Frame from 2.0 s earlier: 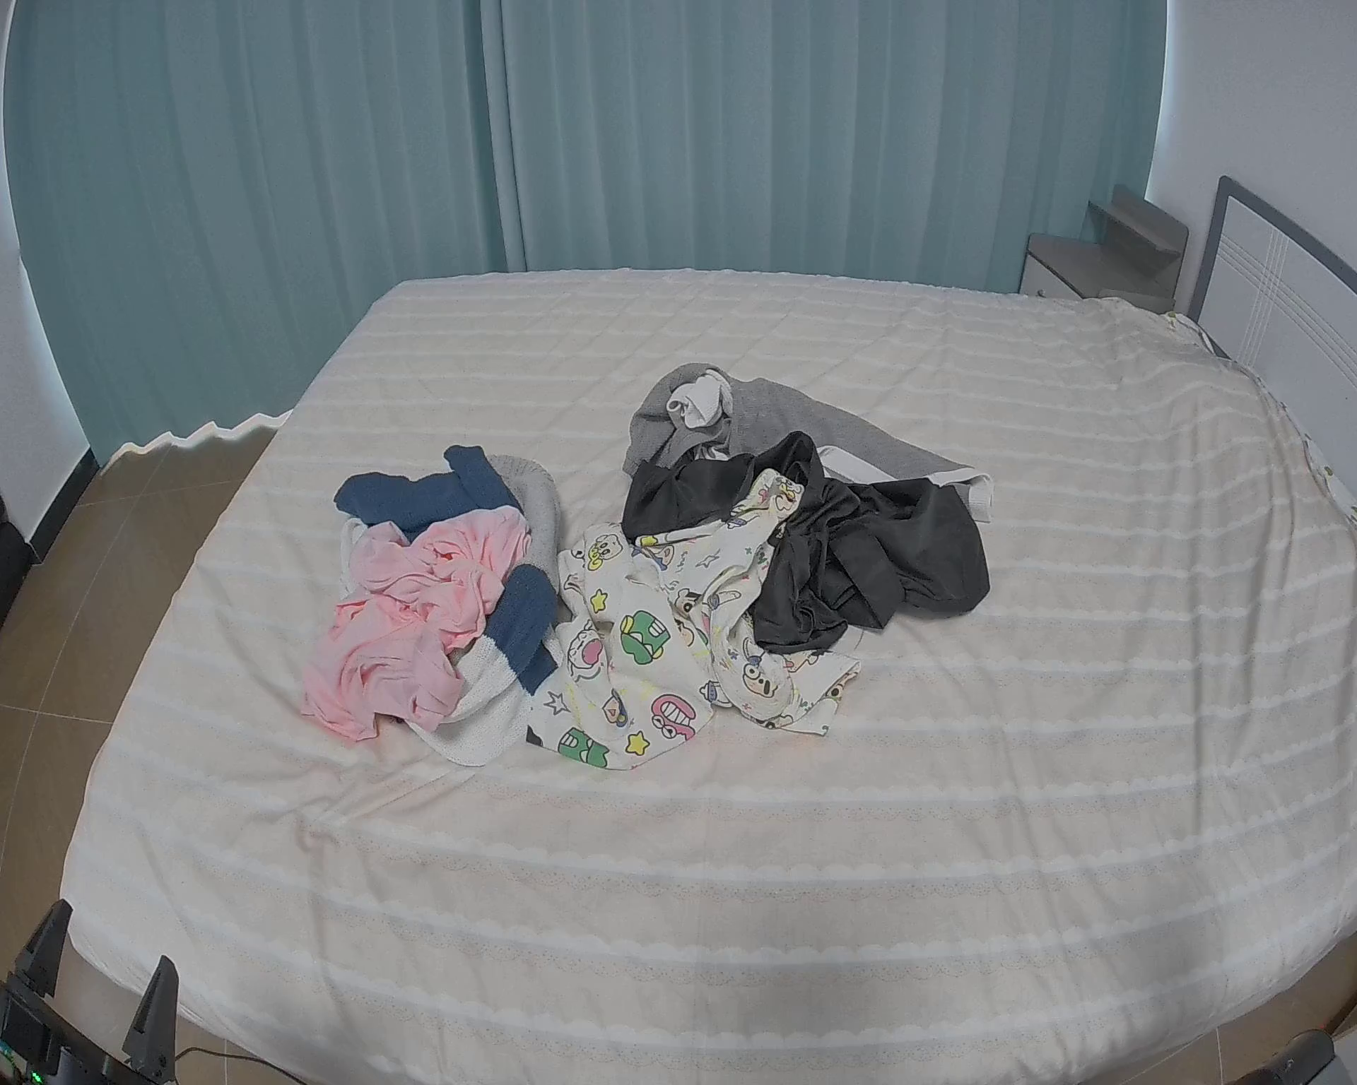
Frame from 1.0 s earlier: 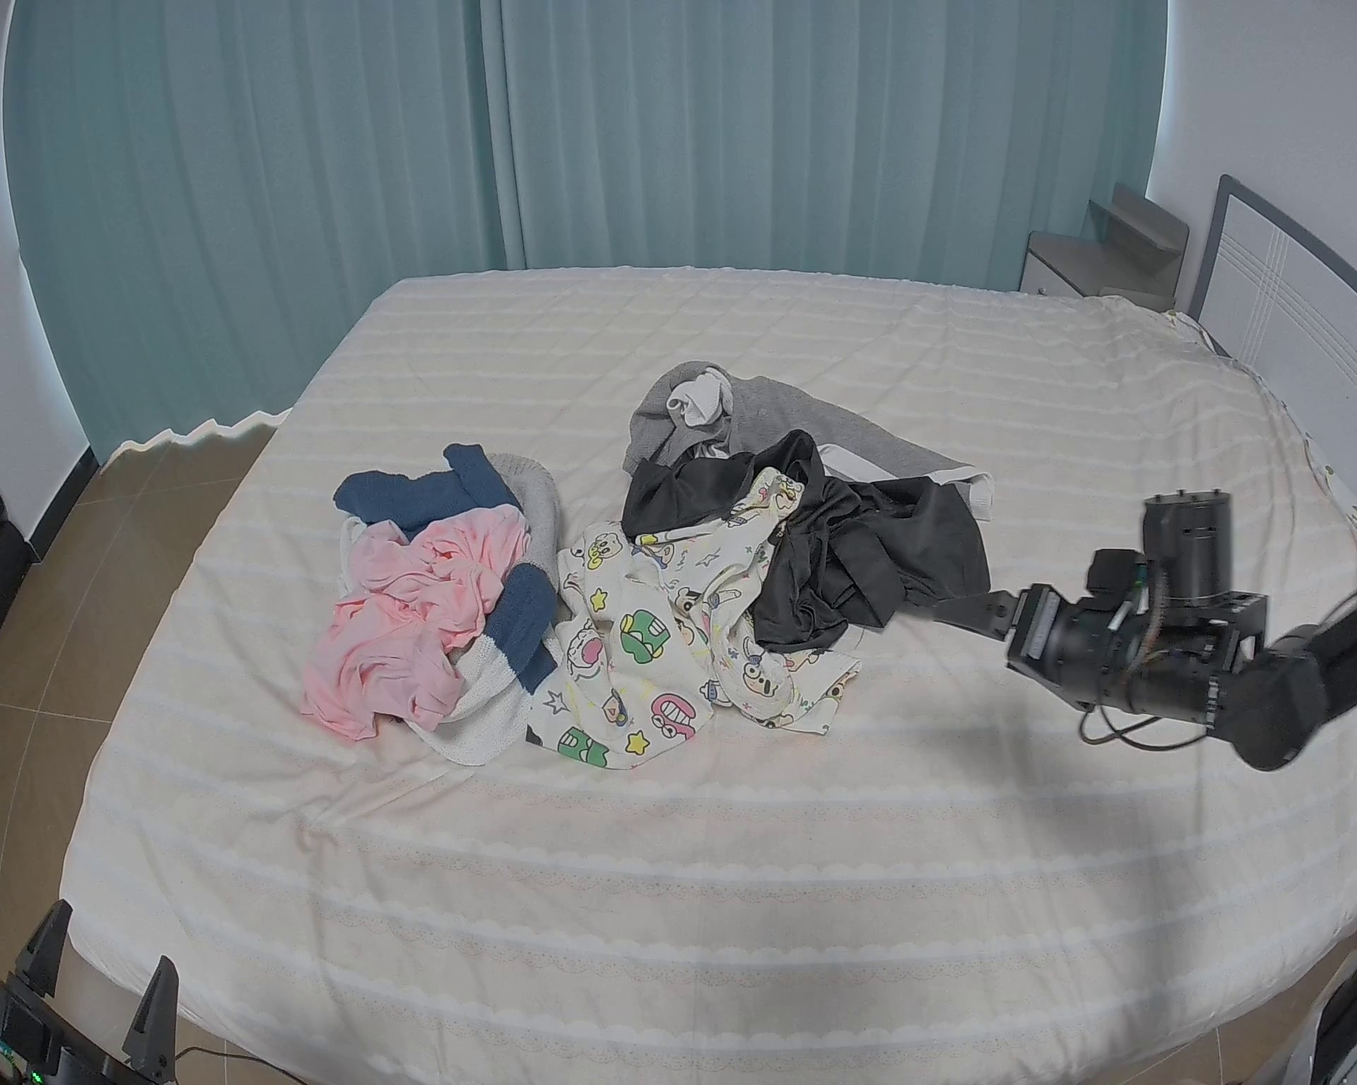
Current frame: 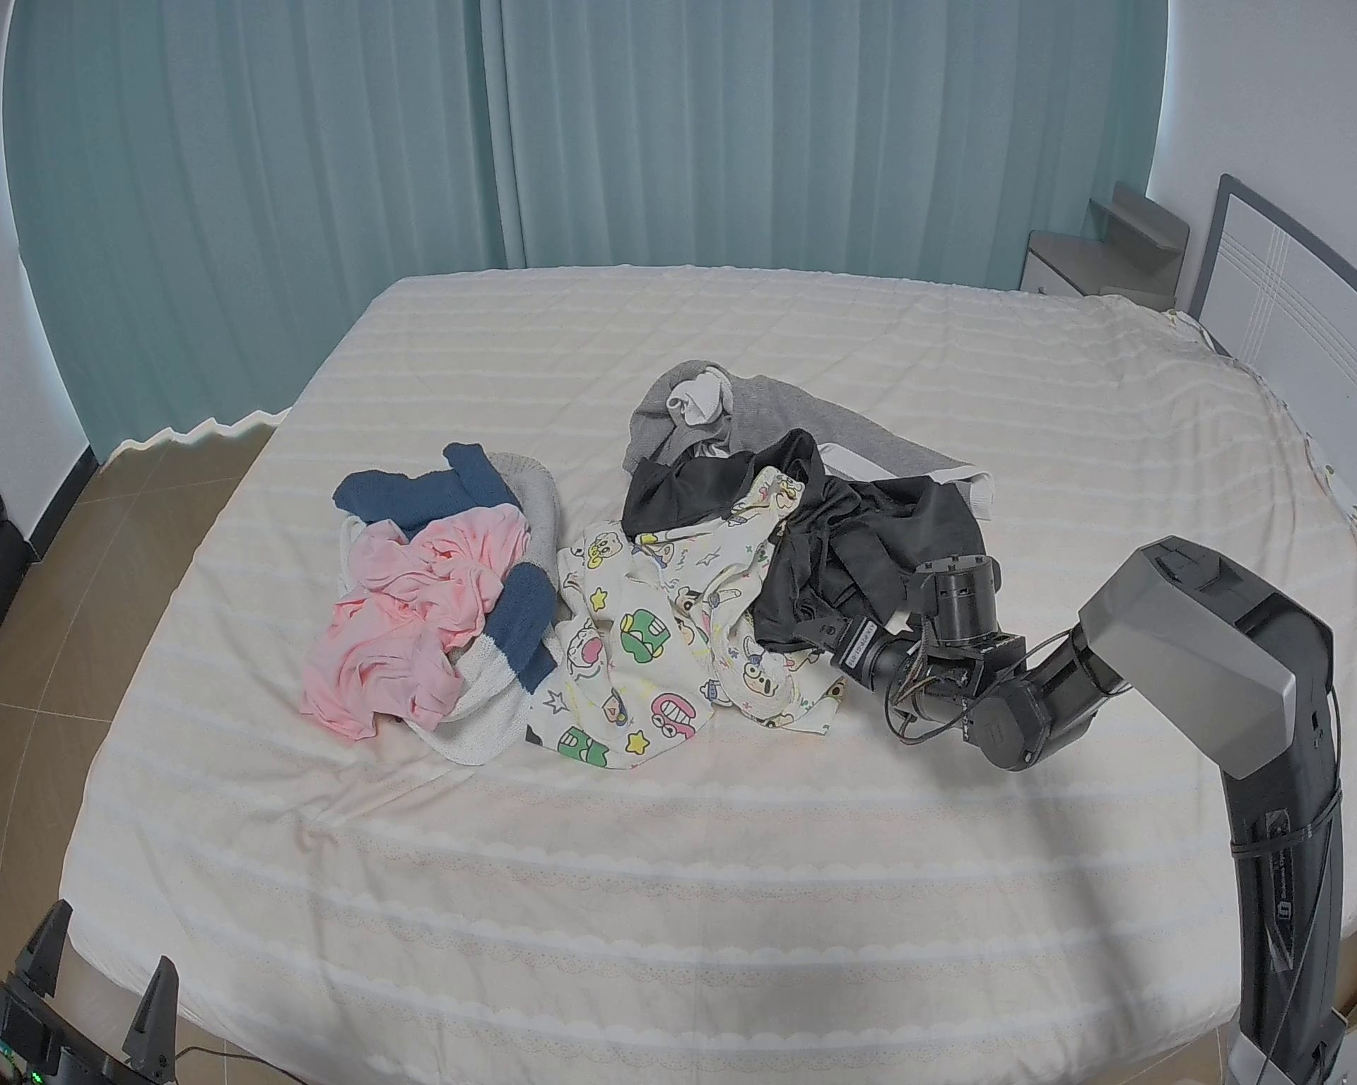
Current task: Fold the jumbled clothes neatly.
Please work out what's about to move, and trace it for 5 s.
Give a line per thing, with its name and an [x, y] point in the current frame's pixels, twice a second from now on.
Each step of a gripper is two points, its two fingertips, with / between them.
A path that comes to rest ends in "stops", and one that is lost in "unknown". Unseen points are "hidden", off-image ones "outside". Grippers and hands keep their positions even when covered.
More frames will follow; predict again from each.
white cartoon-print pajama shirt: [670, 634] [670, 634] [671, 634] [692, 644] [740, 665] [789, 687] [806, 687] [929, 714] [955, 687] [928, 631] [859, 562]
robot's left gripper: [66, 911]/[162, 966] [66, 911]/[162, 966] [66, 911]/[161, 966] [66, 911]/[162, 966] [66, 911]/[162, 966] [66, 911]/[161, 966] [64, 909]/[161, 966] [4, 850]/[86, 922] [178, 895]/[247, 1069] [422, 938]/[475, 1078] [543, 900]/[608, 1007]
robot's right gripper: [800, 620]/[863, 669] [774, 628]/[838, 674] [800, 664]/[802, 666] [837, 689]/[839, 691] [941, 712]/[944, 714] [1054, 665]/[1056, 667] [1110, 576]/[1111, 576] [1188, 462]/[1186, 463] [1170, 351]/[1167, 353] [1090, 256]/[1087, 259] [901, 108]/[901, 115]

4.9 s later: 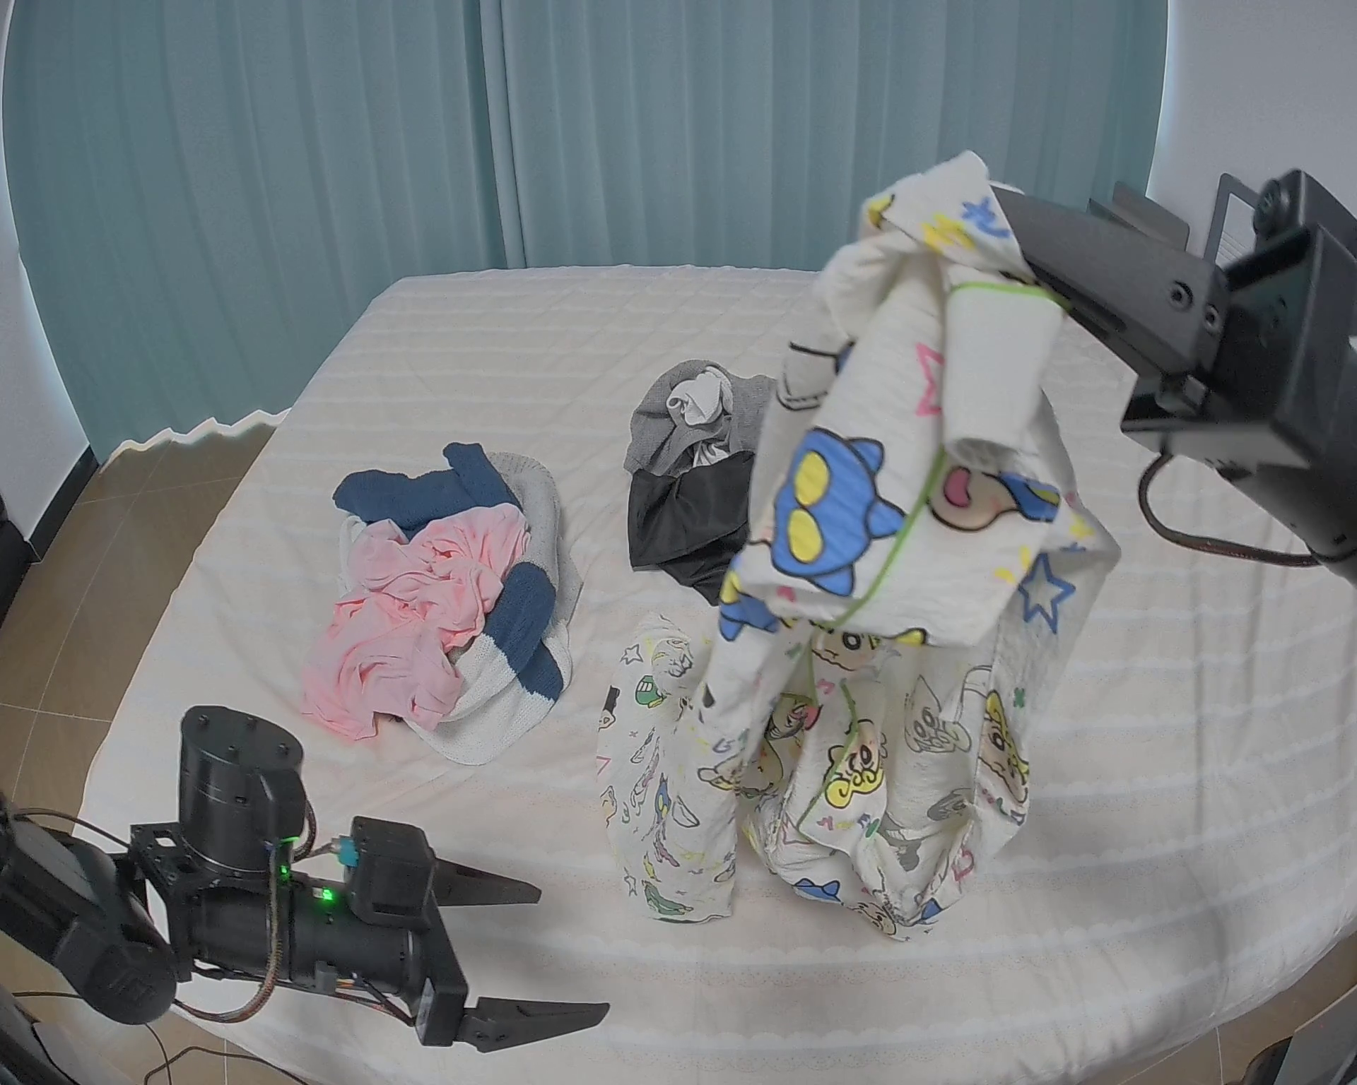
white cartoon-print pajama shirt: [882, 572] [779, 527] [739, 515] [745, 506] [750, 503] [761, 501] [794, 522] [852, 571] [882, 625] [830, 583] [799, 524]
robot's left gripper: [531, 894]/[596, 1007] [571, 901]/[643, 998] [565, 847]/[655, 929] [585, 917]/[674, 993] [606, 892]/[701, 953] [589, 832]/[695, 873] [624, 849]/[645, 857] [597, 839]/[601, 840] [496, 647]/[501, 647] [376, 383]/[382, 382] [239, 153]/[245, 149]
robot's right gripper: [956, 147]/[955, 153] [760, 91]/[763, 99] [705, 60]/[709, 69] [711, 45]/[715, 54] [713, 45]/[716, 54] [724, 43]/[727, 52] [772, 27]/[774, 36] [934, 132]/[935, 139] [1118, 281]/[1119, 285] [1208, 287]/[1208, 290] [1322, 105]/[1321, 109]

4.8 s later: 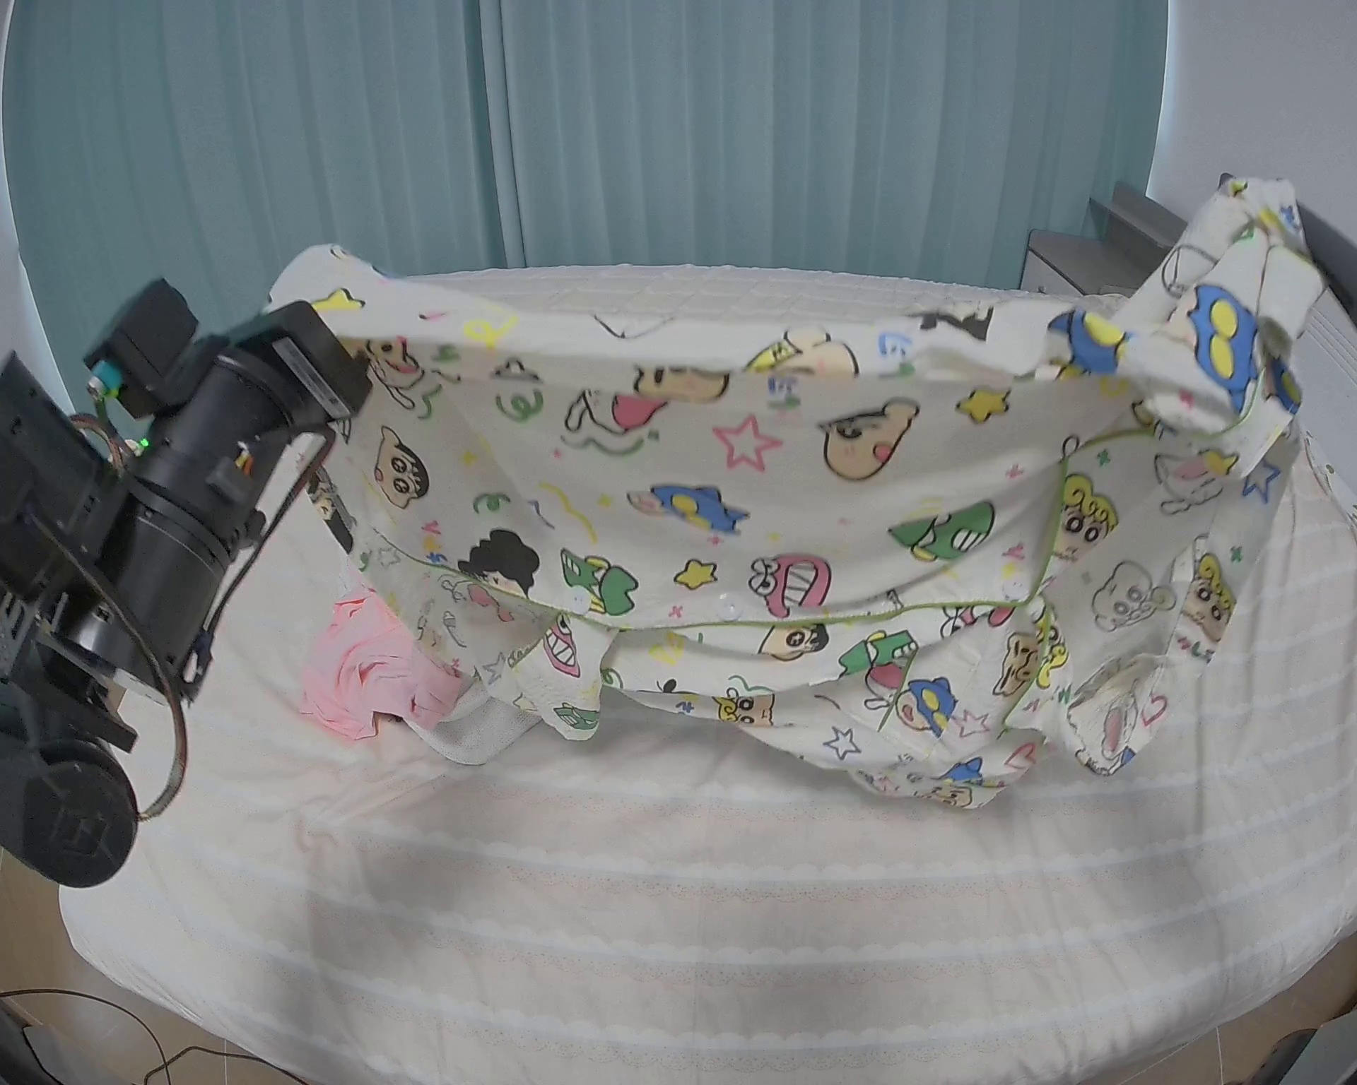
white cartoon-print pajama shirt: [806, 511] [788, 545] [771, 579] [756, 607] [754, 615] [751, 622] [748, 628] stops
robot's left gripper: [309, 252]/[315, 249] [222, 217]/[228, 213] [212, 333]/[217, 331] [209, 361]/[215, 359] [202, 381]/[207, 380] stops
robot's right gripper: [1283, 175]/[1283, 179] [1307, 226]/[1306, 229] [1319, 313]/[1318, 315] [1318, 330]/[1316, 332] [1325, 331]/[1323, 333] [1328, 332]/[1326, 334] [1326, 346]/[1324, 348] stops

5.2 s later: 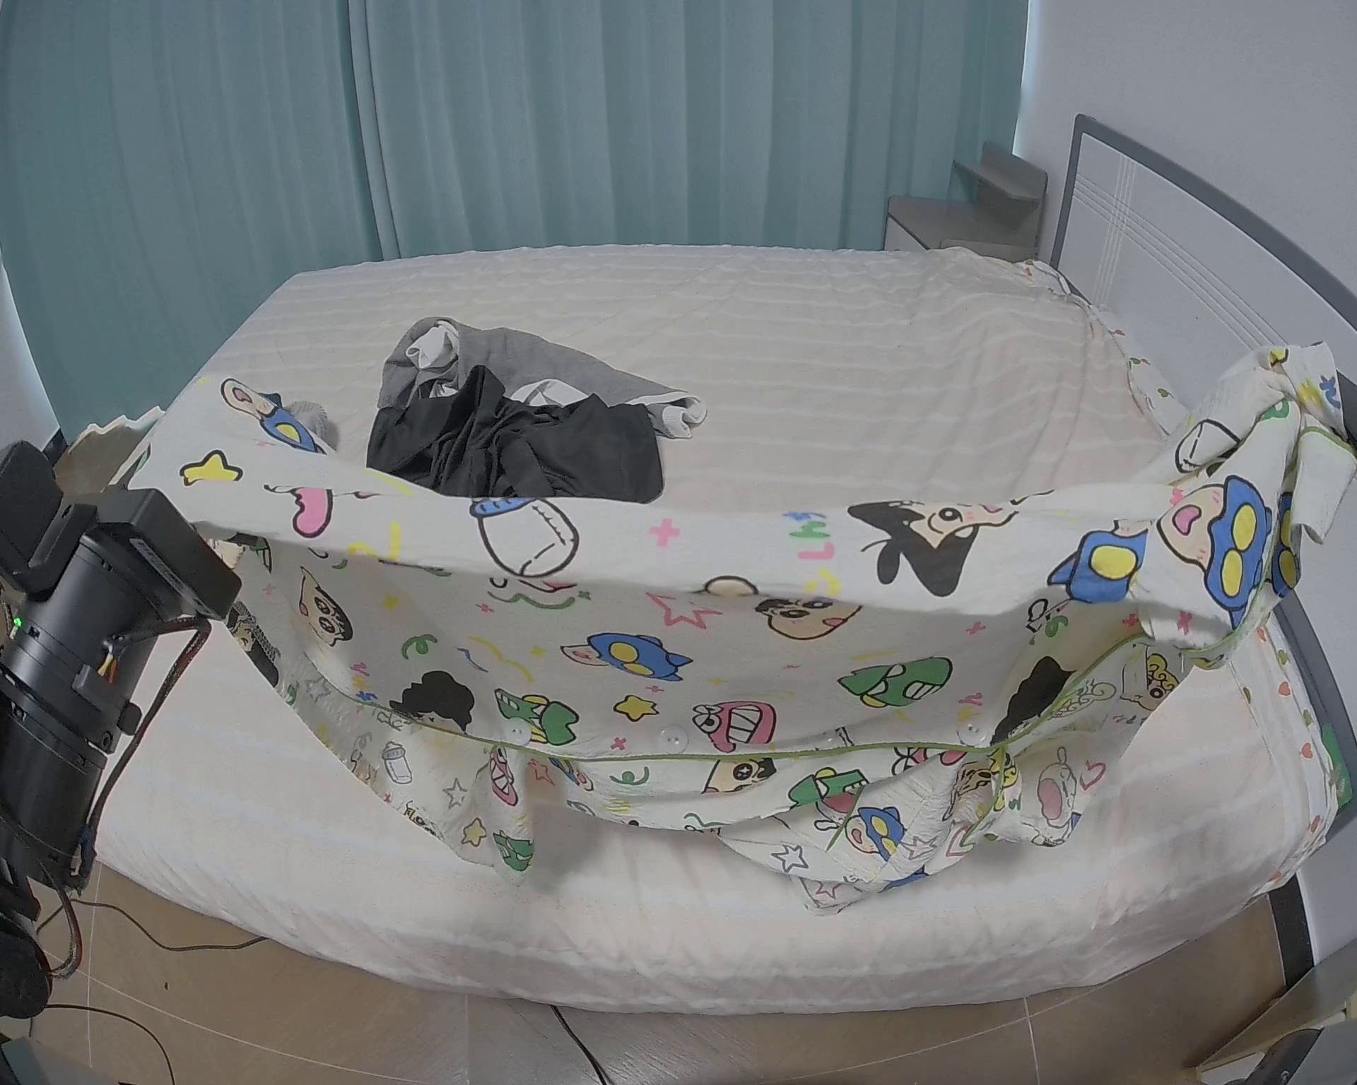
white cartoon-print pajama shirt: [746, 634] [746, 636] [749, 636] [754, 635] [759, 633] [758, 649] [754, 732] [761, 757] [768, 782] [769, 812] [757, 834]
robot's left gripper: [206, 390]/[211, 389] [207, 396]/[212, 395] [208, 400]/[213, 398] [211, 415]/[216, 413] [208, 424]/[214, 423] [205, 447]/[210, 446] [217, 538]/[222, 538] [252, 643]/[257, 644] [274, 641]/[280, 641] [312, 620]/[318, 621] [373, 647]/[379, 648]
robot's right gripper: [1322, 347]/[1320, 350] [1322, 348]/[1320, 350] [1323, 348]/[1322, 350] [1326, 346]/[1325, 348] [1346, 342]/[1344, 344] outside/[1356, 364] [1333, 423]/[1331, 424] [1268, 488]/[1267, 489] [1241, 486]/[1240, 487] [1198, 470]/[1198, 471] [1133, 472]/[1135, 474]

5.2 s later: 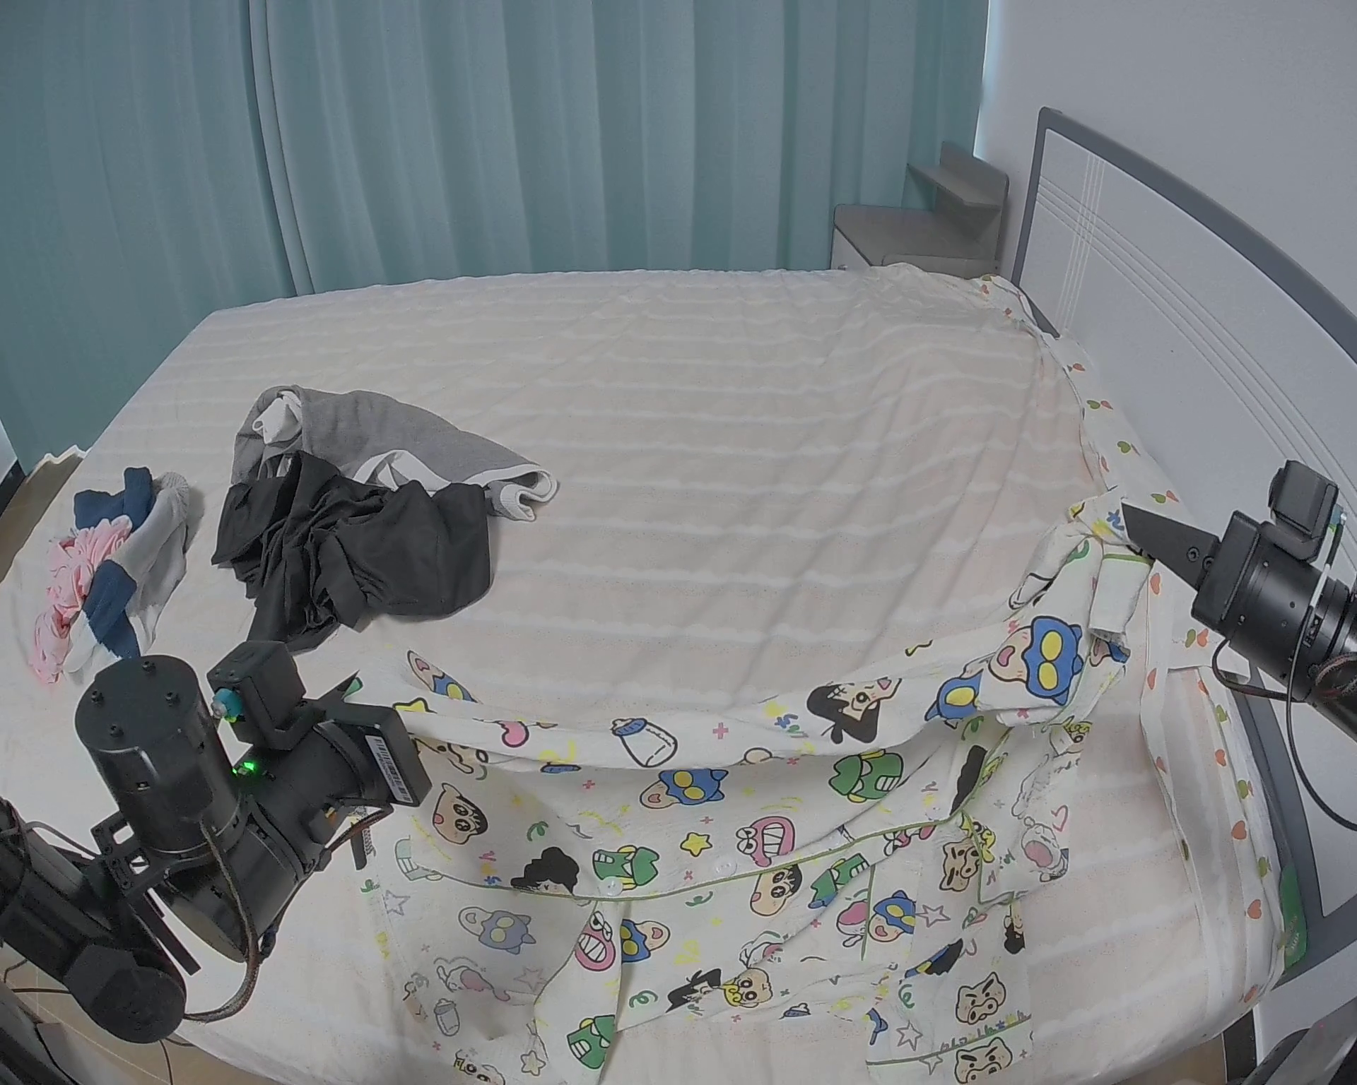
white cartoon-print pajama shirt: [751, 839] [746, 843] [732, 826] [727, 822] [725, 820] stops
robot's left gripper: [391, 657]/[397, 657] [432, 673]/[438, 672] [446, 635]/[451, 634] [470, 630]/[474, 629] [470, 633]/[474, 631] [448, 634]/[482, 622] [382, 609]/[464, 576] [330, 595]/[408, 554] [318, 671]/[386, 607] [342, 719]/[405, 649] [340, 722]/[403, 652]
robot's right gripper: [1112, 494]/[1113, 496] [1068, 510]/[1070, 512] [1006, 537]/[1009, 538] [961, 531]/[964, 532] [934, 543]/[937, 544] [917, 547]/[924, 550] [919, 501]/[974, 537] [950, 486]/[994, 544] [881, 513]/[925, 583] [825, 599]/[882, 654] [832, 612]/[896, 658]

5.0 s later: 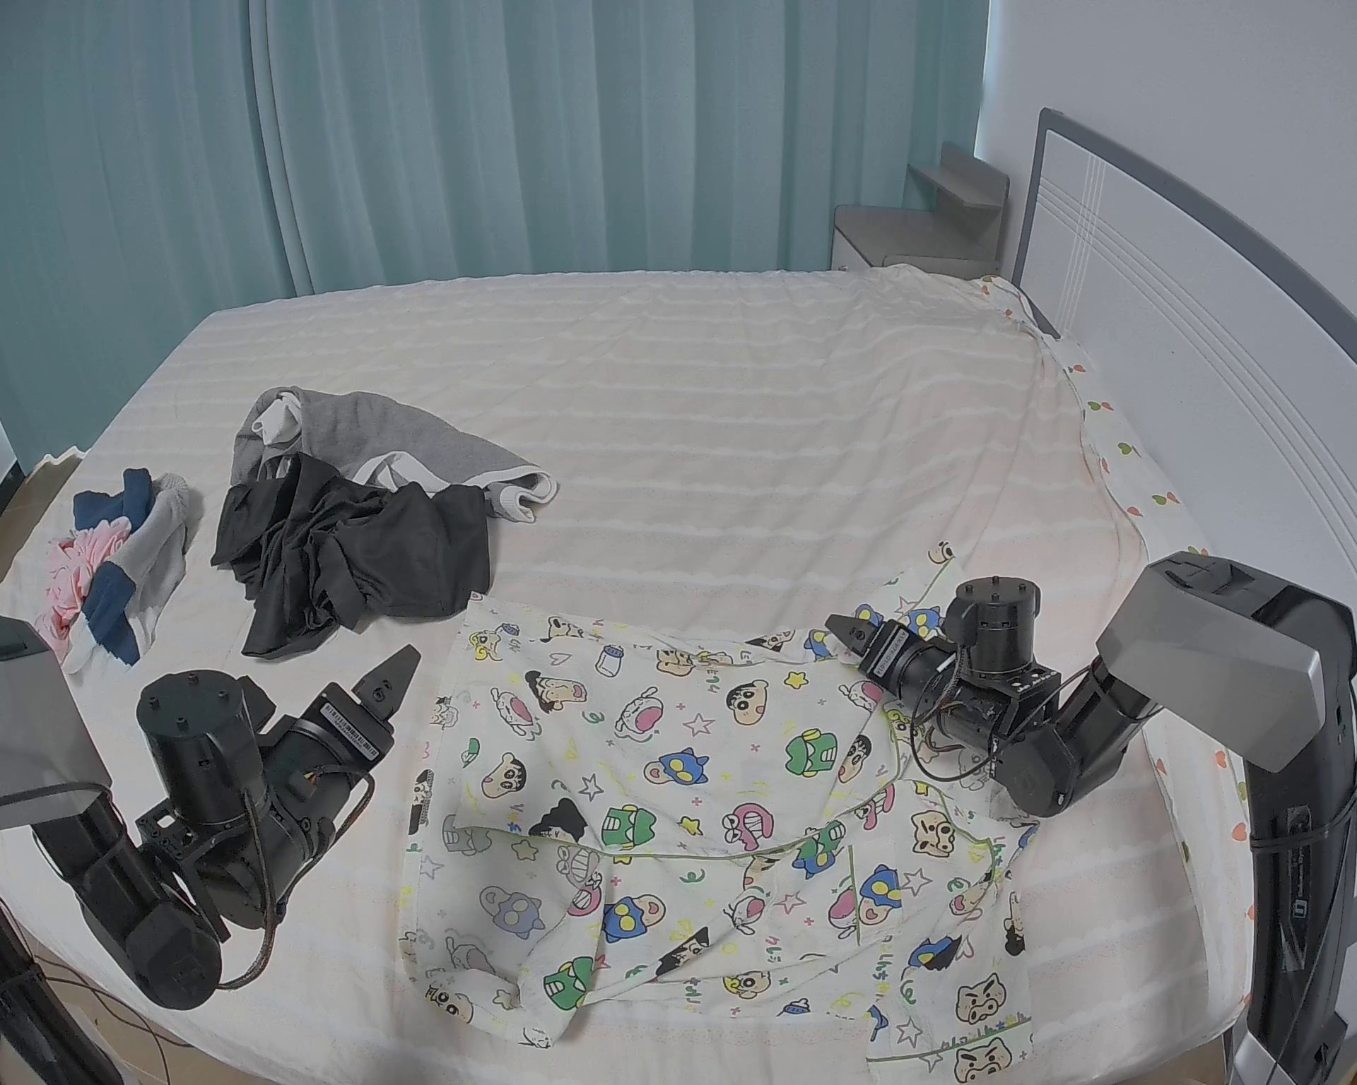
robot's left gripper: [340, 722]/[403, 652] [340, 723]/[404, 653] [345, 730]/[409, 662] [342, 730]/[406, 661] [341, 730]/[404, 663] [345, 730]/[408, 664] [359, 750]/[423, 688] stops
robot's right gripper: [832, 612]/[896, 658] [830, 630]/[896, 674] [804, 533]/[868, 581] [800, 393]/[861, 448] [783, 453]/[854, 493] [876, 519]/[947, 561] [991, 620]/[1050, 650] [958, 662]/[1019, 683] [955, 691]/[1010, 710] [1004, 696]/[1006, 697] [1067, 677]/[1069, 678]

